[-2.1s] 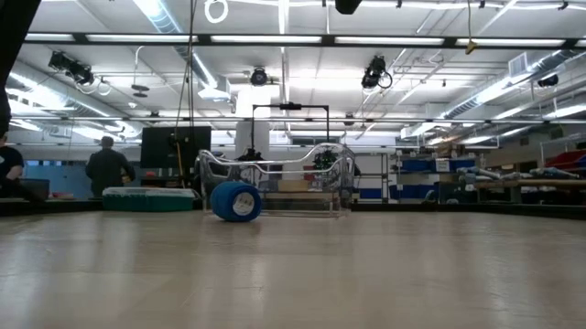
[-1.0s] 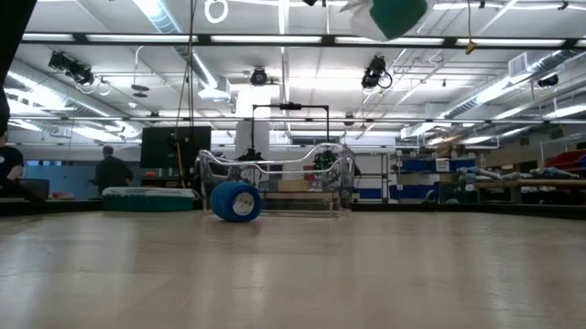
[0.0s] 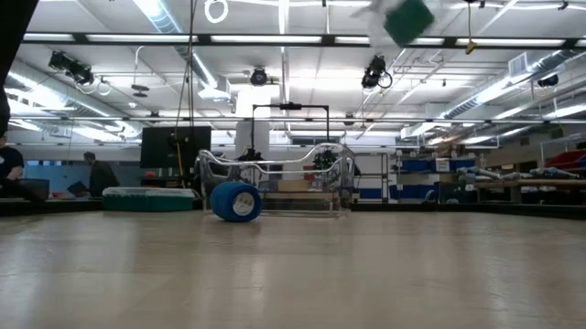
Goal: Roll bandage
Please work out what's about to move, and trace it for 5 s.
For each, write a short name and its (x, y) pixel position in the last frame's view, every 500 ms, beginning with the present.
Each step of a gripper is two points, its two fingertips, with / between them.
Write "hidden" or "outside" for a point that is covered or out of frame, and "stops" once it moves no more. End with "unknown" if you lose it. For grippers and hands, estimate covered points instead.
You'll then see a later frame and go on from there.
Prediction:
green bandage roll: (408, 21) (424, 31) (395, 22) (379, 25) (384, 26) (406, 9) (396, 55) (397, 107) (411, 97) (416, 90) (422, 112)
clear plastic zip bag: (405, 5) (424, 9) (390, 5) (377, 6) (382, 7) (403, 3) (396, 27) (392, 69) (398, 60) (405, 53) (412, 74)
robot's left gripper: outside outside outside outside outside outside outside (352, 26)/(352, 25) (361, 18)/(362, 17) (365, 10)/(366, 9) (346, 7)/outside

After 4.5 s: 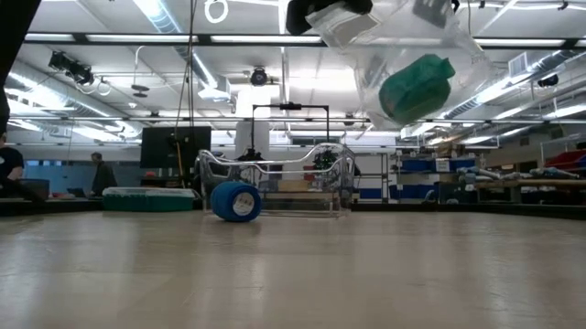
green bandage roll: (416, 90) (422, 112) (428, 135) (446, 154) (449, 181) (447, 184) (419, 184) (395, 197) (395, 204) (410, 202) (425, 201)
clear plastic zip bag: (405, 53) (412, 74) (420, 95) (435, 109) (442, 124) (447, 124) (430, 120) (397, 123) (381, 125) (384, 124) (388, 123)
robot's left gripper: (365, 10)/(366, 9) (346, 7)/outside (349, 11)/outside outside (382, 47)/(396, 31) (365, 85)/(379, 71) (370, 88)/(383, 75) (380, 85)/(392, 73) (377, 39)/(389, 21) outside outside
robot's right gripper: outside outside (442, 21)/(442, 21) (442, 35)/(442, 35) (460, 36)/(460, 37) outside/(459, 33) (458, 4)/(434, 55) outside/(415, 41) (471, 20)/(440, 49) (466, 20)/(429, 39) (444, 74)/(418, 81)

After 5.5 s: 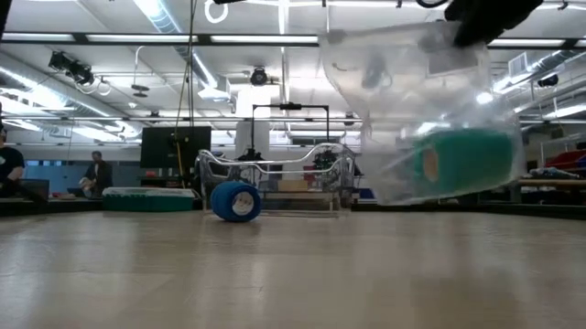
green bandage roll: (462, 162) (435, 59) (443, 69) (425, 40) (411, 41) (404, 65) (405, 71) (405, 72) (399, 75) (370, 87) (354, 90)
clear plastic zip bag: (424, 111) (424, 23) (432, 32) (416, 12) (403, 15) (394, 29) (396, 33) (395, 34) (392, 37) (379, 48) (368, 51)
robot's right gripper: (456, 43)/(456, 43) outside outside outside outside outside outside outside outside outside outside

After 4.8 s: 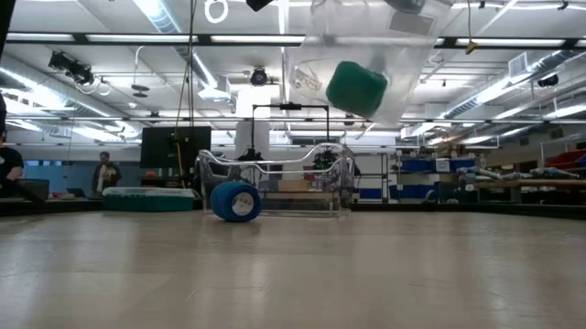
green bandage roll: (356, 89) (352, 92) (341, 107) (357, 117) (365, 136) (388, 168) (406, 196) (357, 175) (287, 185) (224, 194) (163, 199)
clear plastic zip bag: (369, 49) (365, 54) (355, 65) (361, 75) (366, 88) (385, 120) (405, 142) (354, 118) (281, 117) (222, 129) (167, 141)
robot's left gripper: outside outside (310, 5)/(310, 5) (320, 15)/(320, 15) (324, 17)/(324, 17) (356, 46)/(357, 46) (358, 76)/(359, 76) (321, 58)/(321, 58) (249, 31)/(249, 31) (180, 36)/(180, 36) (115, 80)/(115, 80)
robot's right gripper: outside (436, 1)/(436, 1) outside outside/(382, 0) (373, 11)/(363, 33) (386, 34)/(390, 61) (399, 38)/(396, 67) (430, 3)/(419, 32) outside/(385, 12) outside (251, 14)/(251, 41)

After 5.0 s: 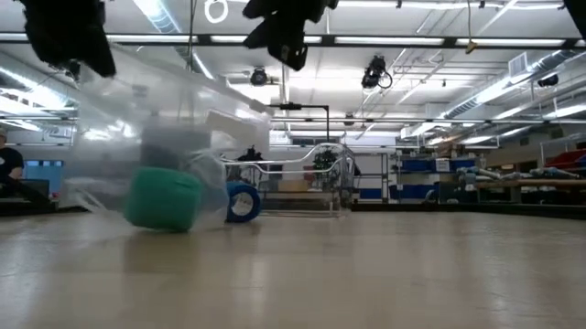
green bandage roll: (163, 199) (132, 195) (115, 191) (113, 189) (111, 189) (109, 190) (107, 190) (111, 181) (143, 178) (208, 192) (237, 198)
blue bandage roll: (236, 201) (236, 201) (236, 201) (236, 201) (237, 202) (238, 201) (237, 192) (242, 113) (252, 44) (263, 54) (267, 65)
clear plastic zip bag: (167, 141) (133, 133) (117, 127) (117, 124) (116, 124) (116, 124) (115, 124) (119, 117) (146, 118) (203, 138) (228, 149)
robot's left gripper: (115, 80)/(115, 80) (81, 61)/(81, 61) (74, 44)/(74, 43) (77, 36)/(77, 35) (76, 36)/(76, 35) (74, 34)/(74, 33) (72, 33)/(72, 32) (75, 33)/(75, 32) (126, 13)/(126, 12) (182, 83)/(183, 83) (200, 84)/(201, 83)
robot's right gripper: (251, 14)/(251, 41) (236, 78)/(236, 95) (233, 150)/(232, 156) (233, 177)/(227, 170) (231, 184)/(224, 175) (239, 202)/(233, 190) (238, 195)/(237, 193) (244, 132)/(244, 132) (239, 13)/(239, 13) (264, 44)/(264, 44) (270, 68)/(270, 68)

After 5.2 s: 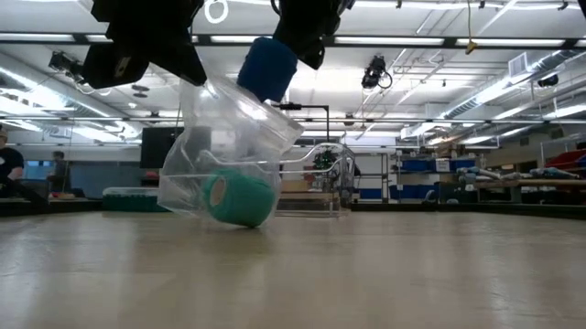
green bandage roll: (238, 197) (242, 196) (240, 197) (238, 197) (241, 197) (242, 197) (236, 196) (228, 195) (223, 195) (220, 195) (211, 192)
blue bandage roll: (267, 69) (268, 63) (265, 60) (262, 57) (278, 54) (278, 47) (271, 58) (263, 74) (259, 72) (258, 58) (259, 72)
clear plastic zip bag: (229, 151) (234, 149) (234, 146) (234, 144) (235, 143) (235, 143) (230, 144) (223, 146) (223, 145) (229, 143) (225, 137)
robot's left gripper: (202, 84)/(202, 83) (208, 80)/(209, 79) (206, 70)/(207, 70) (199, 74)/(199, 73) (198, 74)/(198, 73) (198, 74)/(198, 73) (198, 73)/(199, 73) (203, 74)/(203, 74) (205, 75)/(205, 74) (205, 75)/(206, 74) (211, 68)/(211, 68)
robot's right gripper: (267, 67)/(267, 67) (267, 62)/(267, 62) (284, 69)/(284, 69) (269, 61)/(269, 61) (280, 57)/(280, 57) (279, 44)/(279, 44) (277, 78)/(277, 78) (253, 65)/(253, 65) (249, 57)/(249, 57) (258, 51)/(258, 51) (248, 44)/(248, 44)

